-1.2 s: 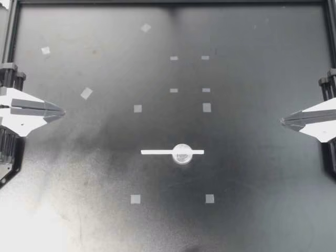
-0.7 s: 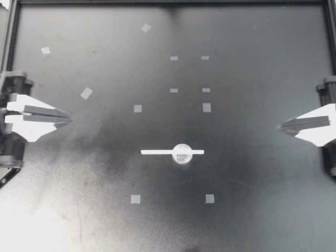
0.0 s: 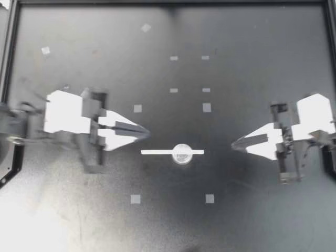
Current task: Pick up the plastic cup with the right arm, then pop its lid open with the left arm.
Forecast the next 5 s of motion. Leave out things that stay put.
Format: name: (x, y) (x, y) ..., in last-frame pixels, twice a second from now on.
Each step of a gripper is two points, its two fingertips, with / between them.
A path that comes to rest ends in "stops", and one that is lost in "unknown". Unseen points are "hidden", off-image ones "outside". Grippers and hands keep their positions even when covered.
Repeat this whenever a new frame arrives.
clear plastic cup with lid: (182, 154) (182, 154) (182, 154) (182, 154) (182, 154) (181, 155) (180, 157) (184, 159) (198, 153) (202, 145) (195, 147)
robot's left gripper: (141, 131)/(141, 132) (160, 140)/(160, 141) (168, 146)/(168, 148) (172, 151)/(172, 152) (171, 152)/(171, 154) (171, 153)/(171, 154) (171, 153)/(171, 155) (170, 154)/(170, 155) (140, 125)/(139, 132) (162, 128)/(159, 136) (177, 144)/(172, 153)
robot's right gripper: (238, 143)/(238, 143) (213, 163)/(212, 141) (204, 167)/(204, 143) (197, 168)/(198, 144) (194, 167)/(195, 143) (188, 168)/(190, 144) (185, 169)/(186, 146) (184, 164)/(184, 153) (203, 157)/(202, 145) (206, 148)/(205, 135) (197, 151)/(196, 137)

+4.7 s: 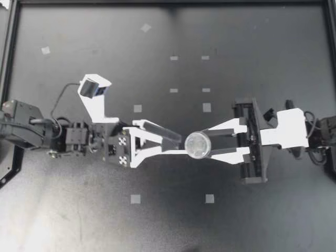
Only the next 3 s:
robot's left gripper: (173, 137)/(168, 145) (177, 146)/(172, 156) (177, 146)/(172, 156) (176, 146)/(171, 156) (176, 146)/(171, 156) (175, 145)/(170, 155) (173, 144)/(165, 157)
robot's right gripper: (201, 150)/(200, 136) (196, 151)/(195, 137) (196, 152)/(195, 139) (195, 153)/(194, 140) (194, 153)/(193, 141) stops

